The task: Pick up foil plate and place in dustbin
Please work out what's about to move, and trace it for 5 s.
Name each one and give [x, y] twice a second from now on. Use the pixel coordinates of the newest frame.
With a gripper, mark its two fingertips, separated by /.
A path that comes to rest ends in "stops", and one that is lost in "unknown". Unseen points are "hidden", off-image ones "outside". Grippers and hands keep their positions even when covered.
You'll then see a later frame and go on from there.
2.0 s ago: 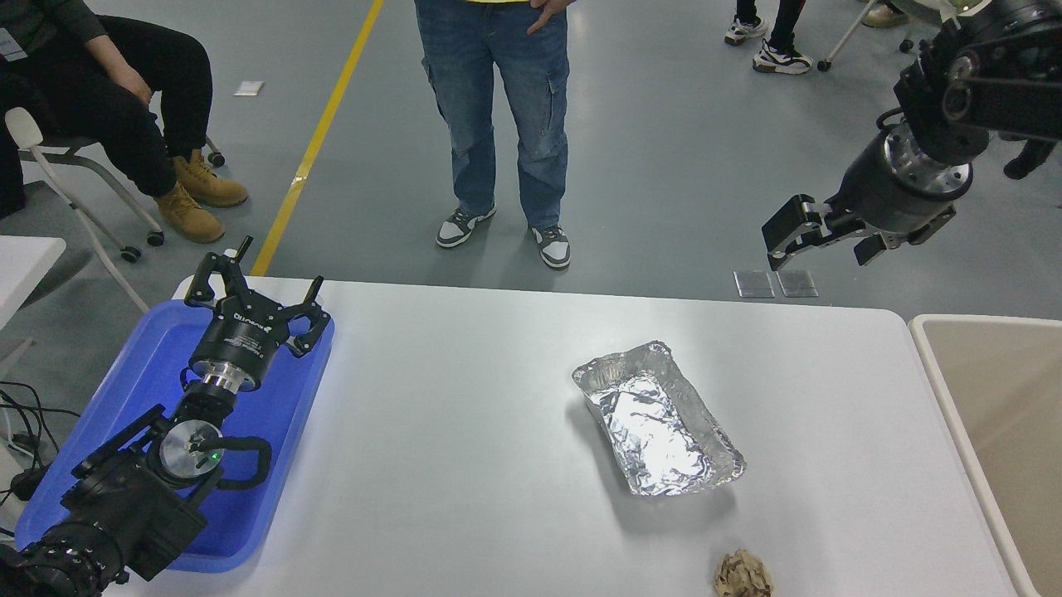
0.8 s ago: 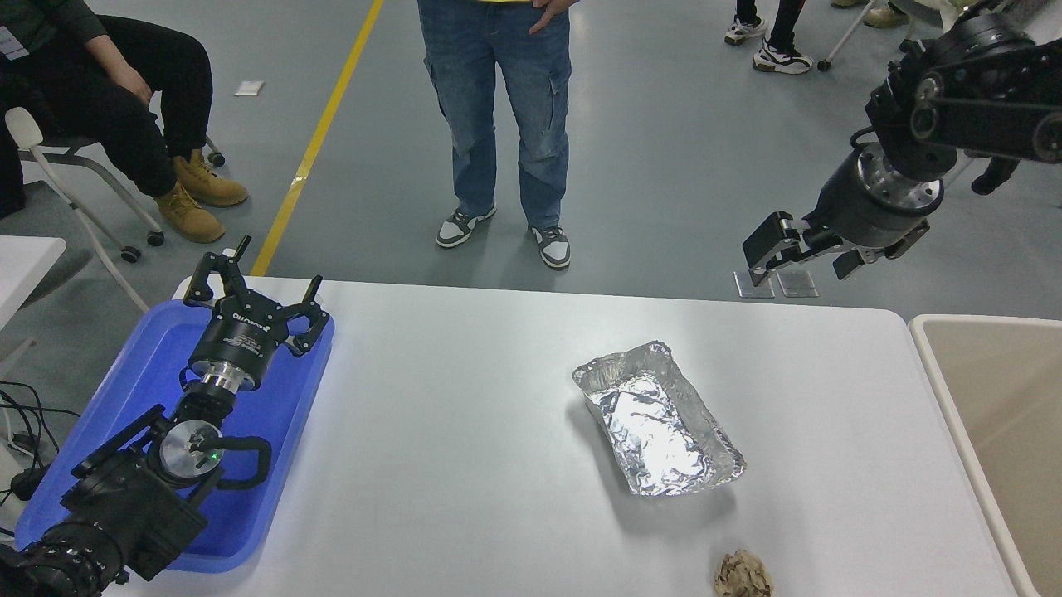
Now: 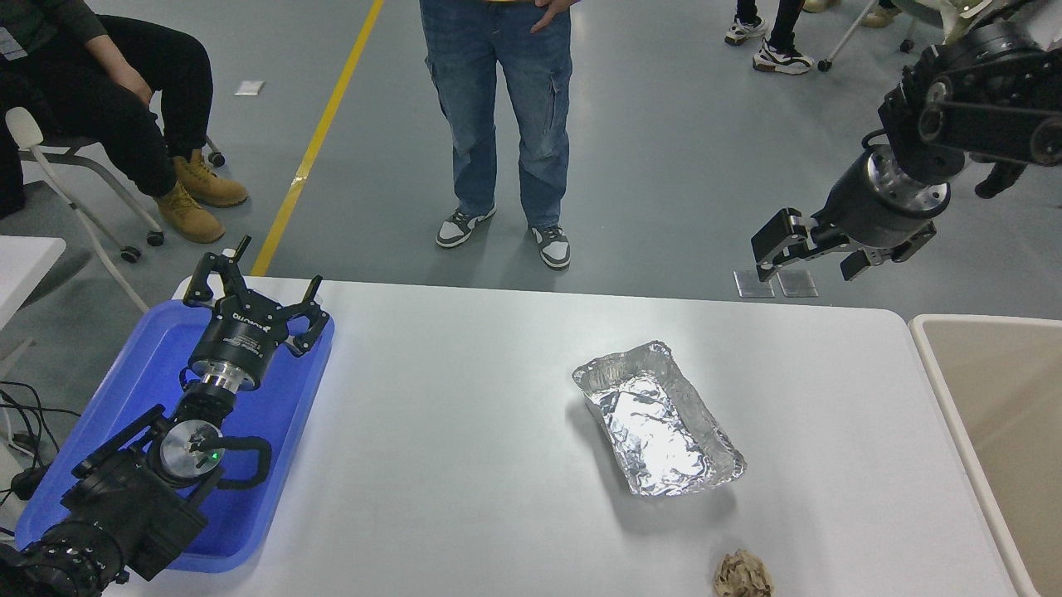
aluminium foil tray: [657, 420] [657, 420] [657, 420] [657, 420] [657, 420] [657, 420] [657, 420] [654, 421] [649, 423] [646, 406] [701, 327]
robot's right gripper: [770, 269]/[848, 270] [779, 266]/[857, 268] [770, 308]/[845, 307] [718, 346]/[785, 342] [697, 376]/[759, 368] [681, 402]/[738, 397] [675, 410]/[723, 407] [685, 422]/[701, 421] [688, 422]/[688, 422] [685, 397]/[685, 397] [737, 328]/[737, 328]

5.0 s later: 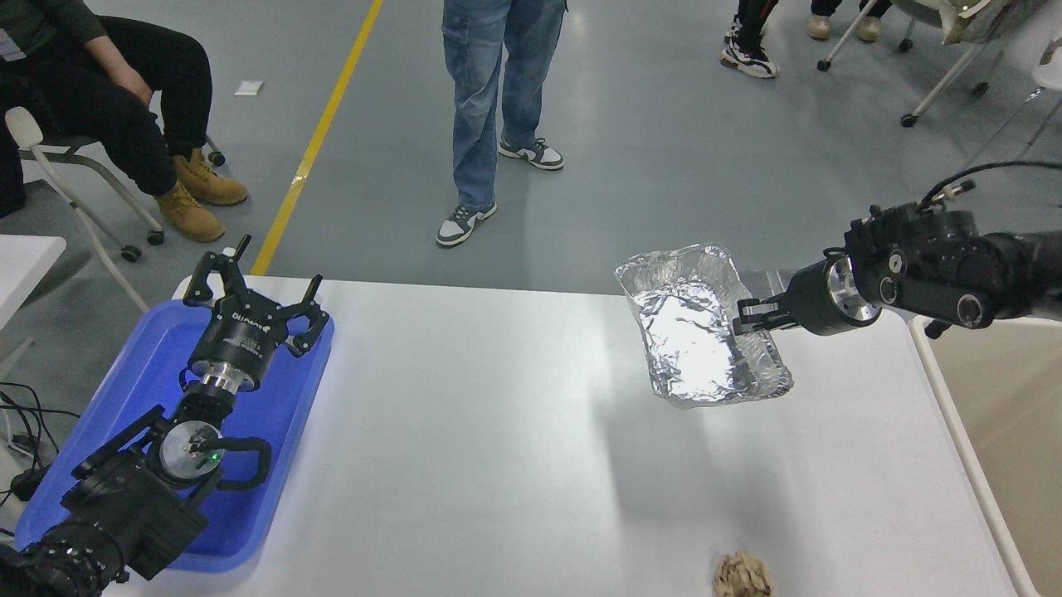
aluminium foil tray: [702, 325] [737, 252] [765, 207] [827, 201] [966, 201] [1036, 243] [1048, 339] [1052, 401] [1050, 419] hidden hidden
robot's right gripper: [739, 326]/[739, 326] [790, 247]/[790, 247] [802, 206]/[802, 206] [878, 195]/[878, 195] [1020, 215]/[1020, 215] outside outside outside outside outside [988, 228]/[1060, 258]

